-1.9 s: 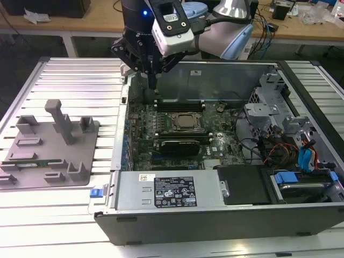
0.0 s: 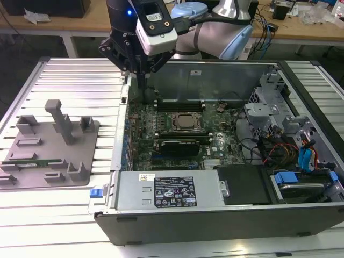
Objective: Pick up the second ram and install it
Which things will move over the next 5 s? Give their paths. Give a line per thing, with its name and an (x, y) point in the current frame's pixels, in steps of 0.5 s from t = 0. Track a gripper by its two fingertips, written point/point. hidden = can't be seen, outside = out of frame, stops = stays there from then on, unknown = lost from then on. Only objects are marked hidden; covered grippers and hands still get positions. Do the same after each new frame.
gripper: (138, 96)/(138, 96) (135, 96)/(135, 96) (133, 96)/(133, 96) (131, 96)/(131, 96) (128, 96)/(128, 96) (124, 96)/(124, 96) (120, 96)/(120, 96) (116, 96)/(116, 96) (112, 96)/(112, 96) (109, 96)/(109, 96) (105, 96)/(105, 96)

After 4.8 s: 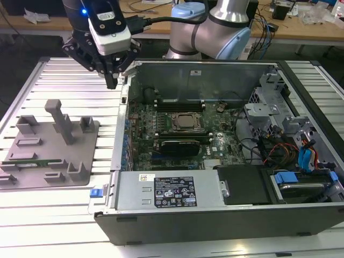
gripper: (106, 96)/(106, 96) (101, 96)/(101, 96) (96, 96)/(96, 96) (91, 96)/(91, 96) (86, 96)/(86, 96) (83, 96)/(83, 96) (80, 96)/(80, 96) (75, 96)/(75, 96) (69, 96)/(69, 96) (63, 96)/(63, 96) (60, 97)/(60, 97)

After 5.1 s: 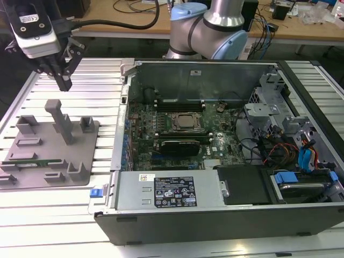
gripper: (59, 97)/(59, 97) (53, 98)/(53, 98) (46, 99)/(46, 99) (41, 99)/(41, 99) (32, 100)/(32, 100) (25, 101)/(25, 101) (18, 102)/(18, 102) (14, 103)/(14, 103) (7, 105)/(7, 105) (3, 108)/(3, 108) (1, 115)/(1, 115)

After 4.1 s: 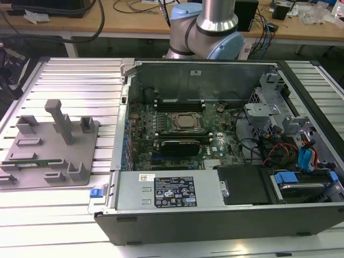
gripper: (6, 105)/(6, 105) (3, 110)/(3, 110) (1, 116)/(1, 116) (0, 121)/(0, 121) outside outside outside stops

